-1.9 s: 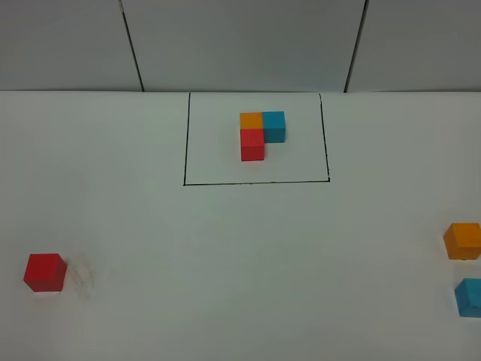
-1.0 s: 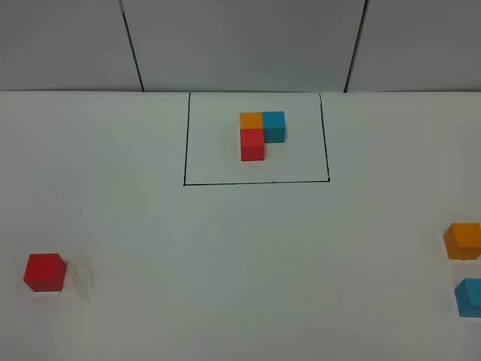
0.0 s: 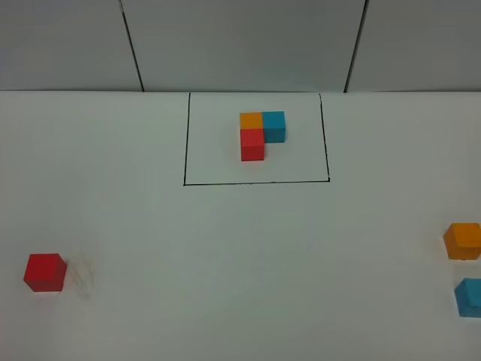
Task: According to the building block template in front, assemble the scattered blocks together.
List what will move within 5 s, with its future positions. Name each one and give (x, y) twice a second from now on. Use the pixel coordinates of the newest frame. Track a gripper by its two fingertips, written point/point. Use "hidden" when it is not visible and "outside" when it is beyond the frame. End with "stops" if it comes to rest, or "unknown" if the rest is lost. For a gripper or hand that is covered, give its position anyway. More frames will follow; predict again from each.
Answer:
left gripper: outside outside outside outside outside outside outside outside (39, 275)/(0, 281) (56, 275)/(4, 282) (66, 276)/(12, 282)

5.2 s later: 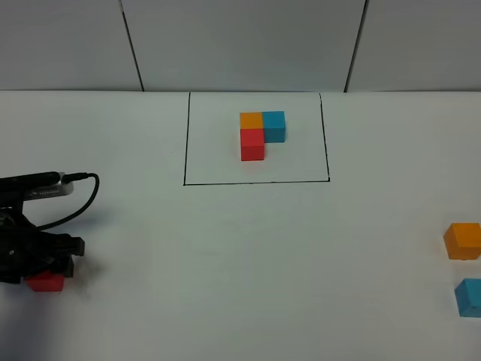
red cube: (45, 272) (46, 278) (45, 249) (71, 219) (119, 216) (167, 233) (189, 241) (205, 242) (203, 239) (201, 237) (199, 234)
left gripper: (68, 276)/(16, 281) (65, 283)/(22, 285) (64, 255)/(22, 253) (89, 226)/(48, 221) (137, 223)/(98, 218) (184, 240)/(147, 235) (205, 248)/(170, 244) (221, 249)/(187, 246) (215, 250)/(191, 239) (209, 250)/(194, 232) (203, 251)/(198, 224)

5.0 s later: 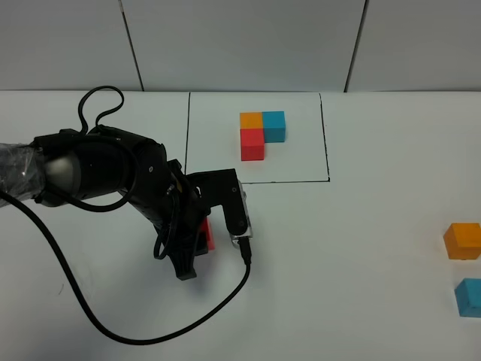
red cube: (199, 234) (214, 228) (226, 227) (219, 240) (218, 248) (217, 256) (218, 256) hidden hidden hidden (219, 256)
left gripper: (203, 251)/(198, 224) (218, 246)/(213, 218) (231, 245)/(226, 217) (224, 258)/(220, 230) (223, 266)/(219, 237) (222, 275)/(219, 246) (222, 275)/(219, 246) (226, 278)/(222, 240) (227, 275)/(223, 232) (225, 267)/(222, 224) (219, 253)/(209, 215)

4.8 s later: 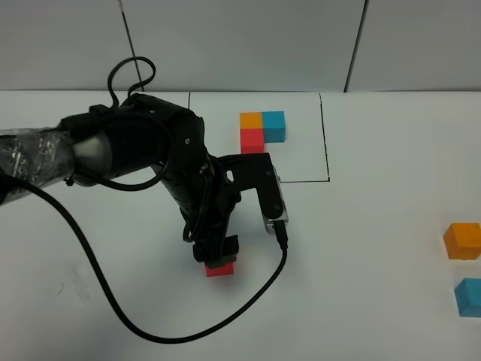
left gripper: (224, 262)/(221, 219) (212, 240)/(192, 209) (200, 217)/(162, 199) (140, 198)/(107, 184) (38, 187)/(16, 178) outside outside outside outside outside outside

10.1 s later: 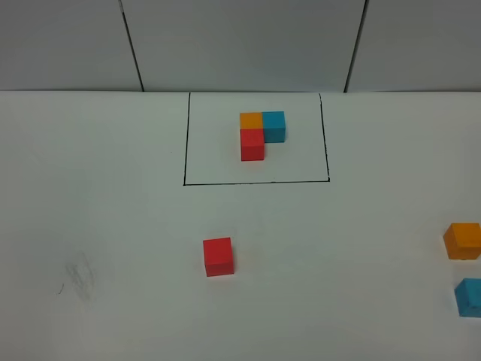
right gripper: outside outside outside outside outside outside outside outside (472, 241)/(479, 238) (458, 245)/(479, 242) (444, 249)/(479, 247)

